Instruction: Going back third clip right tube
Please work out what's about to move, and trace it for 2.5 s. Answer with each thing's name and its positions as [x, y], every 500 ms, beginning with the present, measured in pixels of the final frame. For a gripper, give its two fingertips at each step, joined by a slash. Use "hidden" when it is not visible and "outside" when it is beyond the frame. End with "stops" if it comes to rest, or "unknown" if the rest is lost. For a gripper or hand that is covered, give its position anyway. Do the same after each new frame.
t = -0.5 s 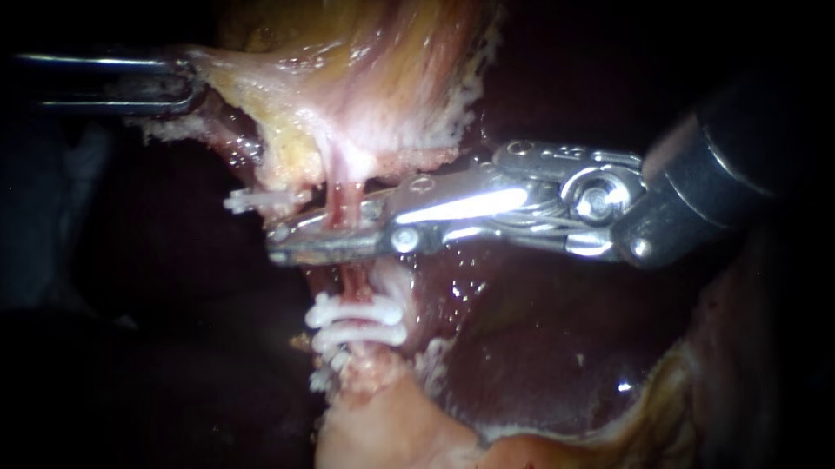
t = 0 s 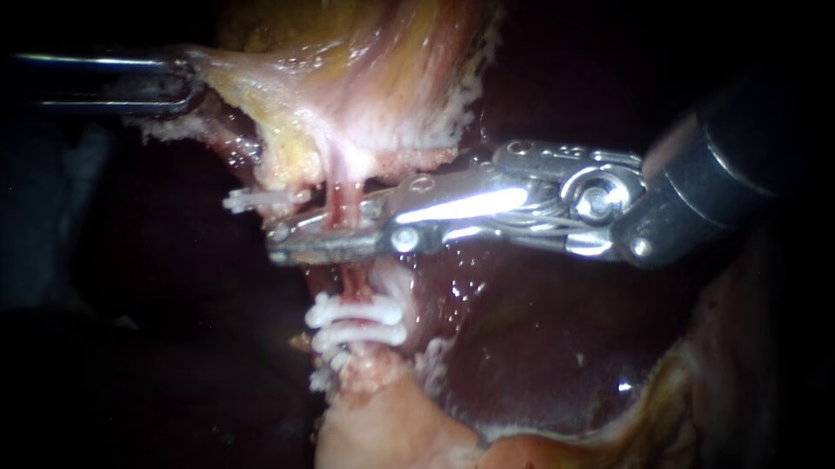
white surgical clip: [326, 232] [335, 232] [340, 219] [340, 212] [339, 212] [361, 214]
yellowish gallbladder with tubes: [337, 89] [337, 89] [337, 89] [337, 89] [337, 89] [354, 92]
left gripper: [198, 76]/[198, 96] [197, 76]/[197, 96] [197, 76]/[197, 96] [196, 76]/[196, 97] [196, 77]/[196, 98] [225, 88]/[225, 109]
right gripper: [267, 234]/[271, 257] [287, 236]/[285, 283] [339, 222]/[336, 288] [428, 233]/[429, 313] [496, 234]/[502, 320] [517, 225]/[523, 313]

